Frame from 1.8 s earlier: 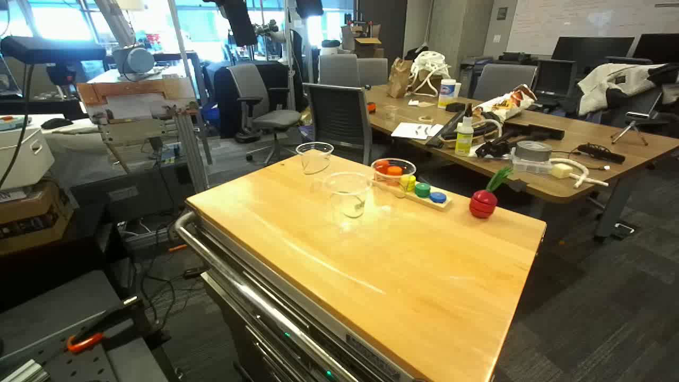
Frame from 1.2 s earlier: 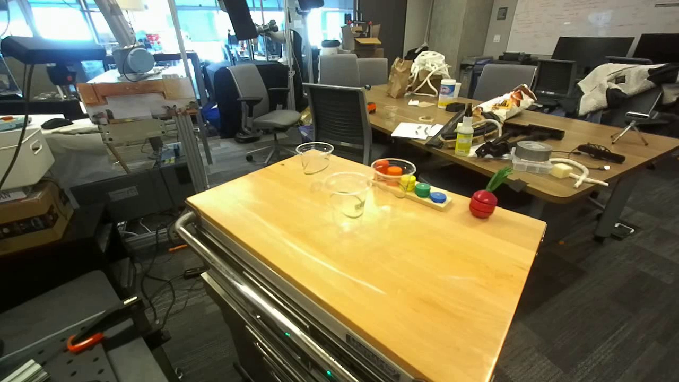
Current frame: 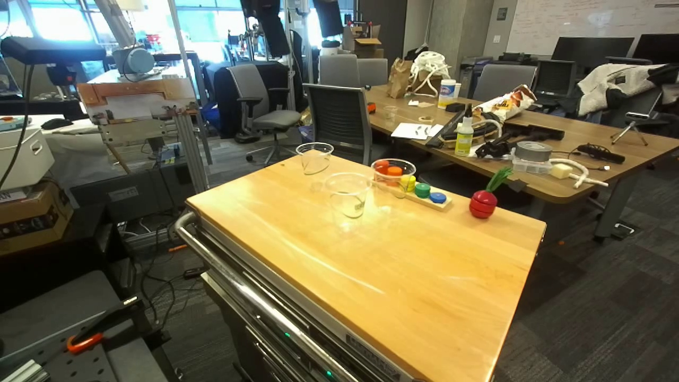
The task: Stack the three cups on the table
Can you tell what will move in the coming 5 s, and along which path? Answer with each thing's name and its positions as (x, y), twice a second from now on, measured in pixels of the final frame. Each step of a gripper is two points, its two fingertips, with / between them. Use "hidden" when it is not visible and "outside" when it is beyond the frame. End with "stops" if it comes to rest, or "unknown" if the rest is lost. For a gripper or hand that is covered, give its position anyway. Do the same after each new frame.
clear plastic cup: (349, 195) (349, 195) (349, 195) (349, 195) (349, 195) (349, 195) (349, 195) (347, 195) (345, 194) (351, 172) (373, 111)
gripper: (333, 33)/(283, 55) (375, 85)/(336, 90) (387, 120)/(353, 117) (384, 139)/(352, 132) (365, 166)/(337, 155) (366, 186)/(341, 171) (375, 185)/(351, 170) (359, 201)/(335, 185) (350, 210)/(339, 202) (357, 187)/(356, 186) (363, 138)/(362, 137)

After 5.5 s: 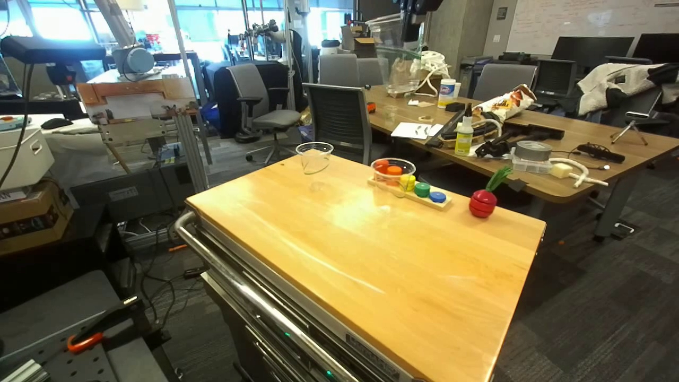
clear plastic cup: (397, 45) (406, 72) (407, 97) (401, 110) (393, 124) (385, 135) (381, 139) (388, 162) (392, 175) stops
gripper: (411, 44)/(409, 43) (419, 65)/(418, 64) (420, 91)/(419, 90) (419, 102)/(418, 101) (404, 120)/(403, 120) (399, 129)/(398, 128) (392, 135)/(391, 134) (404, 141)/(391, 133) (434, 131)/(404, 116) (446, 61)/(404, 64) (400, 39)/(362, 46)

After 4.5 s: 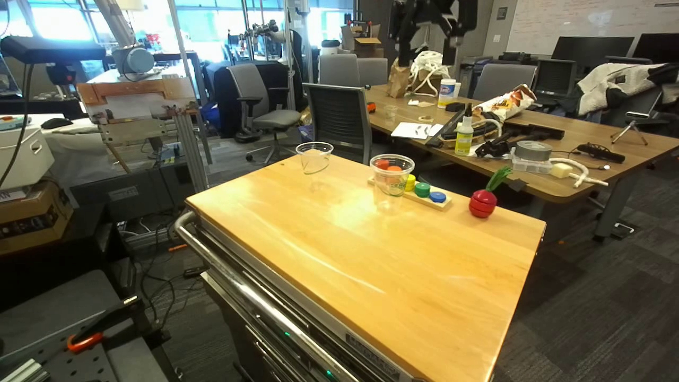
clear plastic cup: (315, 159) (315, 159) (315, 159) (315, 159) (315, 159) (315, 159) (314, 160) (315, 164) (321, 145) (350, 113) (375, 95)
gripper: (448, 66)/(406, 68) (402, 37)/(364, 45) (380, 74)/(347, 81) (353, 99)/(326, 100) (343, 132)/(319, 129) (340, 155)/(316, 151) (332, 169)/(318, 166) (326, 161)/(324, 160) (330, 144)/(328, 144) (366, 95)/(365, 94) (387, 88)/(386, 88)

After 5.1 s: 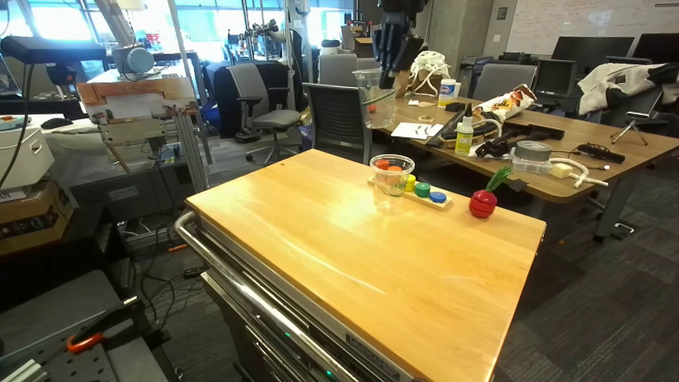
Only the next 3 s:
clear plastic cup: (376, 98) (378, 121) (380, 137) (380, 146) (388, 170) (393, 174) (394, 174)
gripper: (388, 92)/(386, 91) (390, 123)/(389, 123) (391, 132)/(389, 131) (390, 143)/(389, 142) (406, 143)/(396, 137) (433, 125)/(406, 116) (456, 36)/(403, 49)

